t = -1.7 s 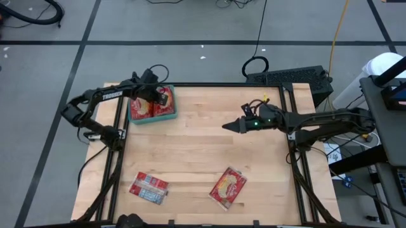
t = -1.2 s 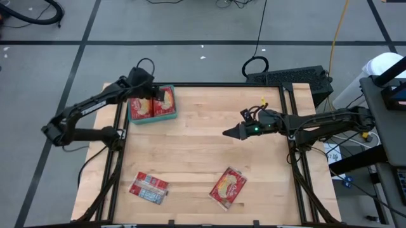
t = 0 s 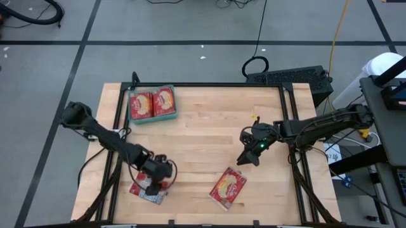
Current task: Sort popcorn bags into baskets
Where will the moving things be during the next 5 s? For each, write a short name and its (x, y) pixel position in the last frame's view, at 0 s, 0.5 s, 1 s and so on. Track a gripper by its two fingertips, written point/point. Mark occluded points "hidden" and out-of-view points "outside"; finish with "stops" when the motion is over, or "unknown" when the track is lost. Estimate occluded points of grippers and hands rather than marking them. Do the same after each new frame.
red popcorn bag: (149, 188) (152, 186) (154, 184) (171, 169) (178, 163) (178, 163) (180, 162) (183, 155) (190, 140) (194, 121) (196, 104)
robot's left gripper: (167, 176)/(164, 188) (163, 183)/(160, 191) (168, 181)/(168, 181) (185, 149)/(185, 149) (167, 151)/(168, 152) (164, 165)/(165, 166) (169, 164)/(169, 165) (170, 165)/(170, 165) (177, 138)/(177, 138) (174, 111)/(176, 110) (173, 108)/(175, 102)
robot's right gripper: (237, 165)/(238, 161) (239, 169)/(239, 165) (237, 166)/(237, 162) (230, 150)/(232, 147) (213, 147)/(216, 145) (193, 158)/(198, 156) (189, 158)/(194, 157) (189, 154)/(189, 154) (196, 140)/(196, 140) (204, 111)/(204, 110) (204, 109)/(204, 108)

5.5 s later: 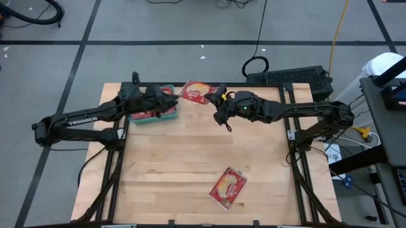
red popcorn bag: (198, 92) (195, 91) (189, 85) (184, 80) (167, 79) (156, 85) (157, 80) (157, 87) (152, 104) (145, 102) (140, 100)
robot's left gripper: (178, 102)/(179, 97) (188, 96)/(188, 90) (188, 86)/(188, 86) (181, 81)/(181, 80) (165, 77)/(164, 77) (154, 85)/(154, 85) (155, 80)/(155, 80) (155, 86)/(155, 86) (150, 102)/(150, 102) (145, 104)/(145, 104) (138, 99)/(139, 99)
robot's right gripper: (206, 97)/(206, 97) (201, 96)/(201, 96) (199, 100)/(198, 98) (198, 110)/(198, 103) (200, 116)/(201, 111) (210, 114)/(212, 110) (219, 117)/(221, 113) stops

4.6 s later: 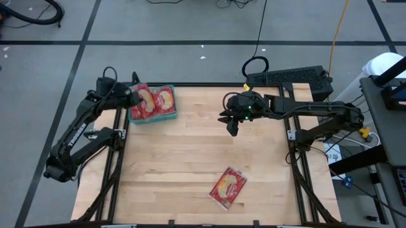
robot's left gripper: (142, 100)/(143, 100) (137, 98)/(138, 99) (135, 101)/(136, 101) (131, 102)/(136, 102) (127, 99)/(134, 99) (147, 102)/(148, 102) (147, 105)/(147, 105) (141, 107)/(141, 107) (147, 101)/(147, 101) (160, 123)/(161, 124) (178, 141)/(178, 141)
robot's right gripper: (218, 119)/(220, 115) (218, 120)/(220, 116) (218, 120)/(220, 115) (218, 120)/(220, 116) (218, 121)/(220, 117) (218, 121)/(220, 117) (218, 121)/(220, 117) (218, 121)/(219, 117) (219, 125)/(221, 122) (240, 160)/(244, 158) (239, 177)/(246, 175)

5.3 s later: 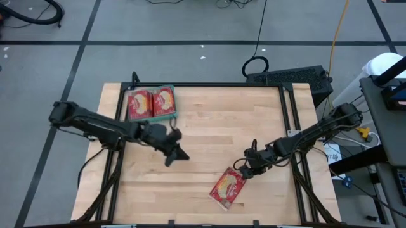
red popcorn bag: (228, 188) (228, 188) (227, 185) (225, 180) (227, 171) (228, 162) (226, 150) (222, 140) (216, 123) (208, 89) (210, 73)
robot's left gripper: (188, 157)/(188, 158) (213, 174)/(213, 175) (215, 178)/(216, 179) (217, 174)/(217, 175) (216, 165)/(216, 165) (210, 131)/(210, 134) (212, 121)/(214, 128) (216, 132)/(218, 137) (215, 123)/(215, 124) (199, 82)/(199, 82) (199, 69)/(200, 69)
robot's right gripper: (242, 179)/(250, 176) (241, 188)/(249, 185) (233, 182)/(239, 180) (227, 169)/(230, 167) (225, 167)/(225, 167) (225, 156)/(225, 156) (227, 139)/(227, 139) (223, 130)/(223, 129) (225, 120)/(225, 118) (221, 106)/(224, 102) (212, 81)/(212, 78)

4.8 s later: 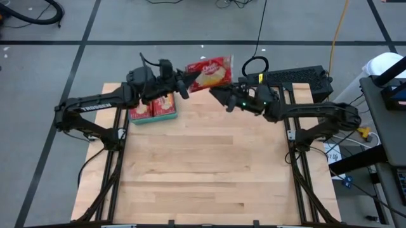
red popcorn bag: (210, 73) (209, 71) (207, 83) (207, 94) (210, 91) (207, 85) (182, 89) (164, 98) stops
robot's left gripper: (199, 71)/(200, 71) (200, 69)/(200, 70) (173, 63)/(177, 64) (187, 85)/(190, 87) (204, 94)/(207, 97) (203, 86)/(203, 86) (176, 90)/(177, 90) (160, 99)/(161, 98) (160, 101)/(161, 100) (152, 102)/(161, 101) (153, 90)/(158, 93)
robot's right gripper: (210, 91)/(211, 88) (214, 75)/(214, 75) (212, 81)/(212, 81) (210, 101)/(210, 101) (218, 93)/(218, 92) (221, 84)/(221, 84) (223, 85)/(224, 84) (223, 85)/(224, 84) (223, 84)/(224, 83) (223, 85)/(224, 84) (227, 90)/(226, 88)

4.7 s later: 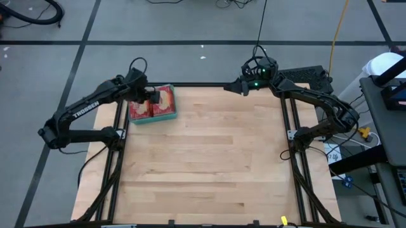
robot's left gripper: (149, 99)/(158, 100) (157, 89)/(158, 90) (166, 113)/(166, 114) (170, 129)/(170, 129) (168, 135)/(168, 135) (164, 135)/(164, 135) (160, 130)/(160, 130) stops
robot's right gripper: (224, 87)/(224, 86) (227, 93)/(227, 93) (227, 106)/(227, 106) (230, 121)/(230, 121) (241, 126)/(241, 126) (246, 126)/(246, 126) (251, 124)/(251, 124) (253, 127)/(253, 127) (253, 133)/(253, 133) stops

